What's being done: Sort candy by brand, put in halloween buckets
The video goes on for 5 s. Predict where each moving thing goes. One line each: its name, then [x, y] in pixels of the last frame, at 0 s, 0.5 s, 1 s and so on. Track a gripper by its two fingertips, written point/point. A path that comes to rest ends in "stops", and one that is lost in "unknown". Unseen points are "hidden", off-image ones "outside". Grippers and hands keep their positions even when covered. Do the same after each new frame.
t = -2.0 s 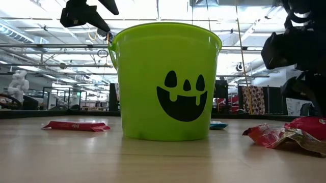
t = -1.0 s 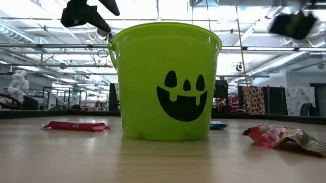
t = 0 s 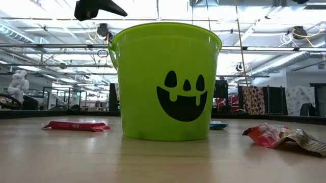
robot's left gripper: [127, 15]/outside [129, 11]/outside [133, 19]/[142, 2] outside [150, 6]/outside [151, 4]/outside [101, 15]/outside outside outside outside outside
robot's right gripper: outside outside outside outside [203, 25]/[203, 25] [186, 36]/[186, 42] outside/[193, 11] outside/[197, 8] stops

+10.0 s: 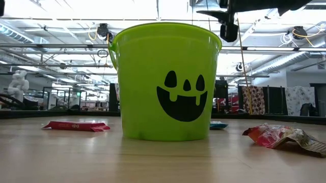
red and gold candy bag: [285, 138] [285, 138] [285, 138] [285, 138] [285, 138] [285, 138] [285, 138] [285, 138] [285, 138] [284, 139] [286, 126]
gray-brown candy bar: hidden hidden hidden [141, 1] [157, 10] hidden hidden hidden hidden hidden hidden
robot's right gripper: outside/[196, 11] outside/[196, 13] outside/[196, 13] [195, 0]/[195, 14] outside/[197, 6] [223, 1]/[225, 17] [269, 25]/[269, 43] [292, 83]/[301, 105] [309, 100]/[312, 122] [315, 135]/[309, 148] [311, 139]/[311, 139]

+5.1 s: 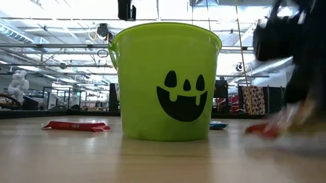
robot's left gripper: outside outside outside outside [162, 5]/outside [151, 23]/[156, 11] [127, 47]/[136, 36] [105, 58]/[116, 49] [65, 61]/[66, 49] [60, 98]/[44, 93] [60, 118]/[38, 117]
robot's right gripper: [323, 113]/[323, 113] outside outside outside outside outside [186, 26]/[186, 26] [177, 75]/[179, 77] [193, 11]/[195, 23] outside outside

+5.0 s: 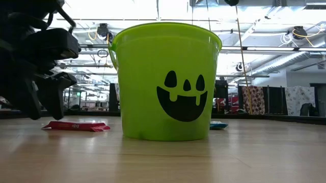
red KitKat bar: [76, 126] [76, 126] [79, 127] [84, 129] [87, 129] [87, 129] [87, 129] [88, 129] [86, 129] [85, 129] [80, 123]
robot's left gripper: [60, 118]/[38, 117] [65, 127]/[46, 129] [57, 131]/[47, 132] [52, 129]/[51, 129] [85, 103]/[85, 94] [89, 97]/[72, 94] [103, 125]/[70, 134] [96, 133]/[71, 136] [94, 134]/[72, 136] stops

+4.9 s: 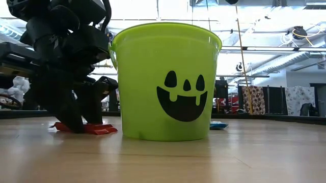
red KitKat bar: [84, 128] [66, 100] hidden hidden hidden hidden hidden hidden hidden hidden hidden
robot's left gripper: [93, 134]/[74, 136] [85, 112]/[71, 104] outside outside outside outside outside outside outside [169, 28]/[176, 16] [162, 16]/outside
robot's right gripper: outside outside outside outside outside outside outside outside outside outside outside/[233, 17]

